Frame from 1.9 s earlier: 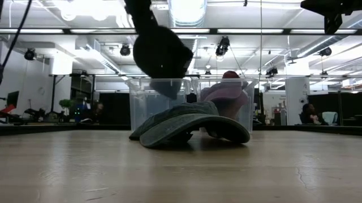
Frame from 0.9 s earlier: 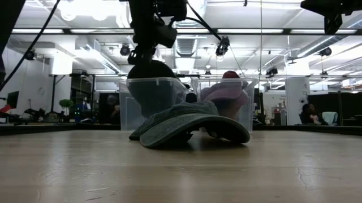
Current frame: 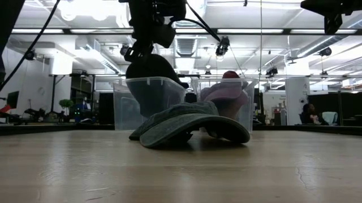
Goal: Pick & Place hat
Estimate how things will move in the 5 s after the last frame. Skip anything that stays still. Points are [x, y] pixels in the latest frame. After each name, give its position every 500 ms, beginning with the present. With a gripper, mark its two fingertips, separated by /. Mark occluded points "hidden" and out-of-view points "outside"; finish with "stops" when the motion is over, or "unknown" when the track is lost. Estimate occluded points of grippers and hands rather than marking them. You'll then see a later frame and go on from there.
dark baseball cap: [154, 84] [153, 83] [146, 97] stops
robot's left gripper: [149, 55]/[148, 58] [148, 51]/[147, 54] [145, 25]/[144, 33] outside outside outside [212, 32]/[215, 13] [236, 62]/[246, 55] [228, 77]/[242, 80] [218, 84]/[228, 94] [212, 99]/[222, 109]

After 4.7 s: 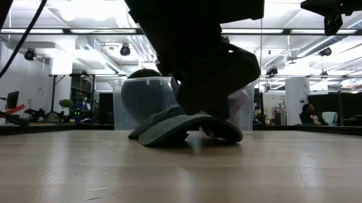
faded green baseball cap: [186, 125] [184, 124] [181, 124] [181, 124] [180, 124] [176, 123] [173, 85] [170, 46] [167, 8] [158, 31] [149, 54]
robot's left gripper: [216, 89]/[227, 99] [204, 111]/[212, 122] [204, 105]/[212, 118] [201, 105]/[206, 118] [203, 98]/[208, 112] [198, 102]/[202, 114] [202, 102]/[203, 102] outside outside outside [152, 26]/[152, 26]

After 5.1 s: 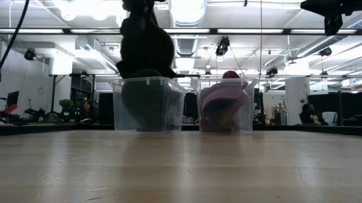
dark baseball cap: [148, 98] [150, 100] [156, 100] [157, 101] [154, 102] [153, 102] [153, 102] [154, 102] stops
faded green baseball cap: [147, 58] [151, 78] [155, 90] [156, 94] [152, 92] [152, 90] [150, 88] [153, 93] [154, 96] [152, 103] [152, 105]
robot's left gripper: [156, 28]/[156, 28] [164, 43]/[164, 44] [161, 63]/[161, 63] [161, 63]/[161, 63] [156, 59]/[156, 60] [155, 57]/[156, 58] [148, 49]/[149, 55] [152, 33]/[154, 39] [170, 33]/[173, 35] [152, 79]/[154, 80] [152, 46]/[156, 46]

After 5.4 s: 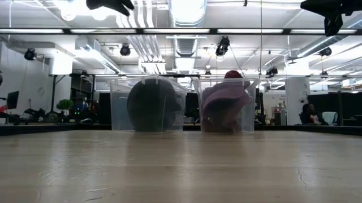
robot's left gripper: [130, 15]/[134, 9] outside outside outside [87, 39]/[82, 28] [90, 56]/[91, 51] [90, 53]/[88, 48] [88, 56]/[84, 51] stops
robot's right gripper: [300, 5]/[300, 5] [300, 5]/[300, 5] [300, 5]/[300, 5] [301, 5]/[301, 5] [301, 4]/[301, 4] [295, 19]/[295, 19] [282, 34]/[282, 35] [275, 63]/[275, 63] stops

